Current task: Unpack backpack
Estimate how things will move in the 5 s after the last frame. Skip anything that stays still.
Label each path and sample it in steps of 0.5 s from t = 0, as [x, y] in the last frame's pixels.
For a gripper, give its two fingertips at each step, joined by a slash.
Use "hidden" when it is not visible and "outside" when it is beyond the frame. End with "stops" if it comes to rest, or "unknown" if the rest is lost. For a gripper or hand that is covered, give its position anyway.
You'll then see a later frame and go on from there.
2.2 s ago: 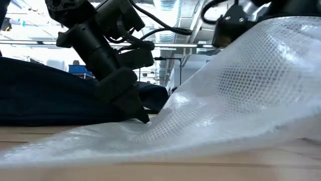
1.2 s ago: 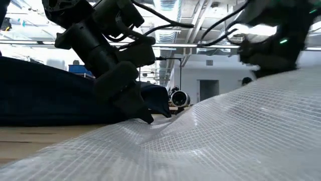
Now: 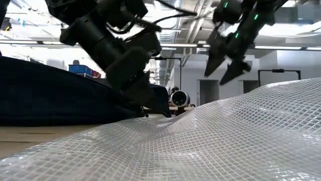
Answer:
navy blue backpack: [68, 97] [68, 97] [68, 97] [68, 97] [68, 97] [68, 96] [80, 89] [73, 85] [66, 87] stops
left gripper: [162, 112]/[164, 109] [157, 66]/[160, 64] [140, 65]/[143, 63] [123, 63]/[126, 61] [124, 88]/[132, 79] [119, 103]/[132, 99] [138, 52]/[142, 49] [127, 30]/[130, 27] [107, 42]/[110, 40] [105, 48]/[108, 46] [100, 45]/[104, 43]
right gripper: [206, 76]/[221, 84] [240, 53]/[248, 71] [253, 45]/[258, 66] [266, 36]/[268, 61] [262, 36]/[265, 60] [260, 36]/[263, 60] [259, 35]/[262, 59] [258, 32]/[261, 58] [256, 29]/[259, 57] [254, 26]/[258, 55] [252, 25]/[255, 54]

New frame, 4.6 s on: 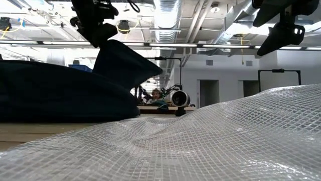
navy blue backpack: [67, 88] [65, 88] [63, 89] [63, 94] [63, 95] [65, 95] stops
left gripper: [104, 49]/[107, 47] [99, 44]/[103, 42] [99, 42]/[105, 41] [110, 47]/[120, 46] [109, 46]/[118, 42] [109, 40]/[115, 28] [113, 34]/[116, 21] [115, 28]/[118, 18] [118, 47]/[121, 42] [108, 39]/[110, 35] [124, 40]/[127, 32]
right gripper: [254, 26]/[258, 55] [252, 25]/[255, 54] [247, 19]/[248, 47] [238, 4]/[237, 34] [223, 0]/[223, 30] [205, 8]/[209, 36] [195, 8]/[197, 33] [194, 7]/[194, 23] [192, 12]/[197, 17] [192, 14]/[196, 16] [191, 8]/[192, 19]

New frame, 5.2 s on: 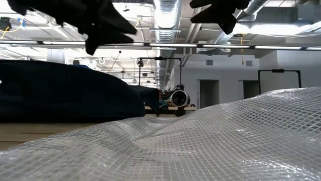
left gripper: [133, 41]/[136, 32] [138, 45]/[141, 36] [142, 49]/[146, 40] [146, 53]/[150, 44] [126, 44]/[129, 38] [111, 44]/[114, 40] [113, 48]/[116, 41] [111, 31]/[111, 20] [103, 36]/[101, 27] [112, 50]/[112, 40] [116, 58]/[118, 48]
right gripper: [190, 6]/[191, 21] [199, 10]/[200, 25] [208, 15]/[210, 30] [218, 19]/[220, 34] [224, 28]/[227, 34] [221, 32]/[224, 33] [211, 29]/[215, 31] [205, 36]/[209, 42] [179, 49]/[187, 63] [184, 70]/[195, 80] [197, 85]/[212, 90]

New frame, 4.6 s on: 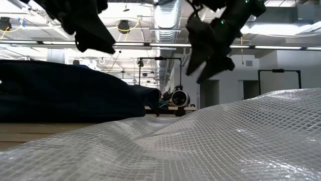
left gripper: [114, 53]/[115, 42] [116, 59]/[118, 49] [120, 58]/[123, 48] [123, 51]/[126, 41] [120, 52]/[123, 43] [116, 53]/[120, 45] [128, 51]/[132, 37] [121, 59]/[124, 43] stops
right gripper: [187, 75]/[198, 83] [200, 88]/[216, 92] [207, 95]/[226, 98] [205, 91]/[223, 96] [204, 85]/[220, 94] [202, 79]/[218, 91] [197, 79]/[215, 91] [198, 88]/[217, 94] [202, 106]/[219, 106] [202, 110]/[218, 108] [202, 106]/[219, 107]

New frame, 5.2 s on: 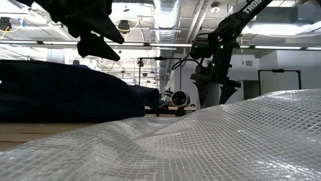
clear mesh pouch: [202, 143] [202, 143] [200, 143] [194, 143] stops
small pink box: hidden hidden hidden [208, 94] [181, 58] [163, 76] [168, 69] [206, 85] [204, 101] [202, 114] [202, 115]
left gripper: [119, 59]/[123, 42] [120, 59]/[124, 41] [120, 59]/[124, 42] [121, 59]/[127, 44] [123, 60]/[130, 47] [123, 57]/[129, 43] [126, 47]/[132, 30] [126, 47]/[131, 27] [126, 48]/[132, 28] [125, 48]/[133, 29] [126, 48]/[133, 31]
right gripper: [202, 105]/[219, 106] [203, 115]/[221, 115] [205, 114]/[220, 112] [203, 94]/[217, 90] [169, 50]/[185, 55] [151, 69]/[168, 76] [156, 62]/[173, 69] [197, 82]/[212, 81] [197, 87]/[212, 88] [196, 86]/[212, 91] [195, 66]/[207, 78]

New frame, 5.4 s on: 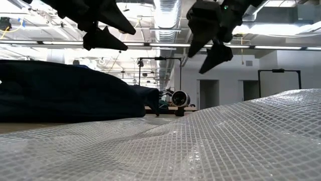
left gripper: [127, 49]/[135, 33] [125, 52]/[131, 41] [123, 55]/[126, 49] [120, 54]/[122, 51] [116, 47]/[118, 43] [118, 44]/[121, 40] [124, 36]/[126, 32] [121, 38]/[125, 32] [115, 48]/[118, 40] [112, 50]/[114, 40] [112, 48]/[114, 37]
right gripper: [190, 57]/[200, 73] [204, 65]/[212, 74] [219, 74]/[225, 75] [221, 77]/[225, 74] [204, 72]/[208, 71] [198, 70]/[202, 70] [204, 72]/[208, 71] [209, 76]/[216, 78] [193, 80]/[204, 85] [179, 81]/[191, 84] [169, 89]/[182, 89]

